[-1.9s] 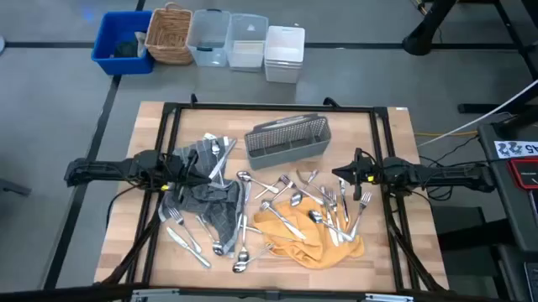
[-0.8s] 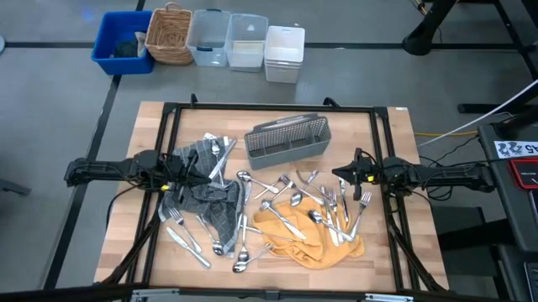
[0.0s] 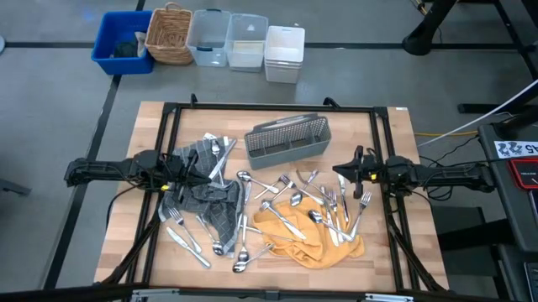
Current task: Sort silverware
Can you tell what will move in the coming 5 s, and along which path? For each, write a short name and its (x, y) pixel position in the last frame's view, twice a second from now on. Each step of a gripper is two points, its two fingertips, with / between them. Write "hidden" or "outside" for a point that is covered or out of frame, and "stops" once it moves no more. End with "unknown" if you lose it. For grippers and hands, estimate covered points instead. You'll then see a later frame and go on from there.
silver fork: (314, 187) (314, 187) (314, 187) (314, 187) (314, 187) (313, 187) (313, 187) (312, 186) (313, 180) (315, 157) (317, 126)
robot's right gripper: (332, 169)/(332, 168) (343, 148)/(343, 147) (336, 150)/(336, 149) (314, 177)/(314, 177) (311, 186)/(312, 184) (310, 188)/(314, 183) (312, 188)/(315, 184) (312, 189)/(312, 189) (309, 183)/(310, 183) (312, 141)/(312, 140) (320, 120)/(320, 119)

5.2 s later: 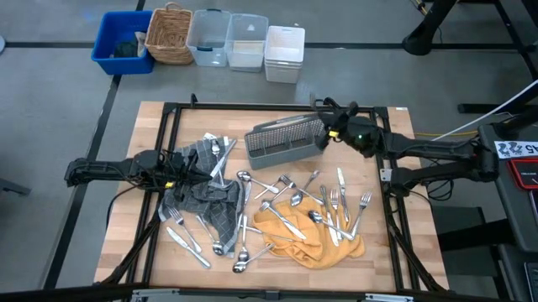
silver fork: (318, 115) (318, 119) (318, 123) (319, 128) (317, 137) stops
robot's left gripper: (212, 179)/(212, 179) (213, 177)/(213, 177) (213, 177)/(213, 177) (213, 177)/(213, 177) (213, 177)/(213, 177) (212, 167)/(212, 167) (214, 160)/(214, 160) (221, 154)/(221, 154) (227, 152)/(227, 152) (223, 157)/(227, 161) (222, 158)/(225, 160)
robot's right gripper: (318, 113)/(318, 113) (317, 117)/(318, 116) (319, 125)/(320, 124) (320, 128)/(320, 127) (318, 129)/(322, 126) (321, 128)/(325, 124) (328, 132)/(331, 128) (332, 131)/(335, 127) stops

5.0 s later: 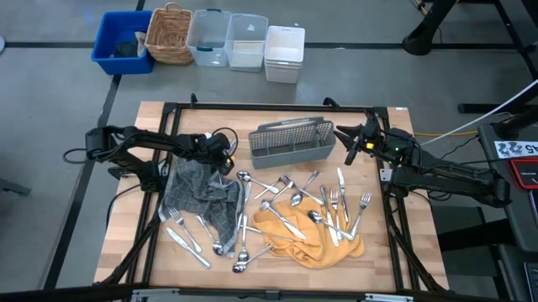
silver table knife: (223, 159) (224, 160) (225, 159) (225, 153) (227, 141) (230, 126) (230, 122) (253, 116) (266, 121) (258, 126) (258, 130)
robot's left gripper: (222, 158)/(225, 160) (223, 160)/(225, 161) (226, 159)/(227, 160) (227, 153)/(229, 154) (229, 137)/(230, 138) (235, 123)/(236, 125) (233, 118)/(234, 120) (253, 114)/(254, 117) (261, 116)/(261, 118) (263, 125)/(262, 126) (263, 131)/(261, 131)

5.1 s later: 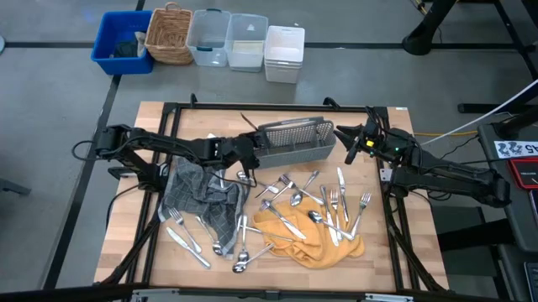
silver table knife: (258, 131) (260, 136) (264, 138) (268, 141) stops
robot's left gripper: (263, 132)/(261, 132) (266, 136)/(263, 137) (268, 139)/(266, 140) (268, 139)/(266, 140) (268, 140)/(267, 142) (263, 143)/(263, 147) (227, 141)/(228, 145) (210, 152)/(212, 155) (209, 166)/(211, 169) stops
robot's right gripper: (334, 131)/(337, 127) (334, 131)/(337, 127) (334, 131)/(337, 127) (334, 131)/(337, 127) (334, 131)/(336, 127) (334, 131)/(336, 127) (339, 127)/(341, 122) (338, 134)/(339, 129) (326, 157)/(327, 153) (336, 181)/(339, 179) (341, 191)/(346, 189)

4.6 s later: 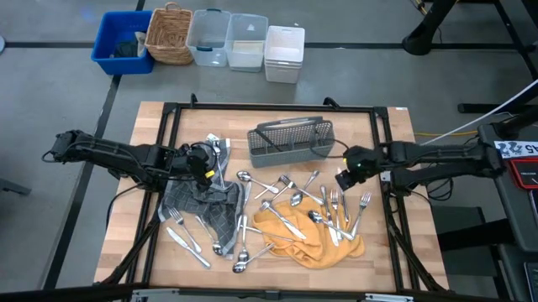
robot's right gripper: (339, 183)/(343, 182) (342, 192)/(346, 190) (343, 193)/(347, 191) (341, 194)/(346, 192) (340, 196)/(345, 195) (342, 194)/(345, 194) (343, 194)/(344, 194) (345, 191)/(345, 190) (344, 191)/(346, 190) stops

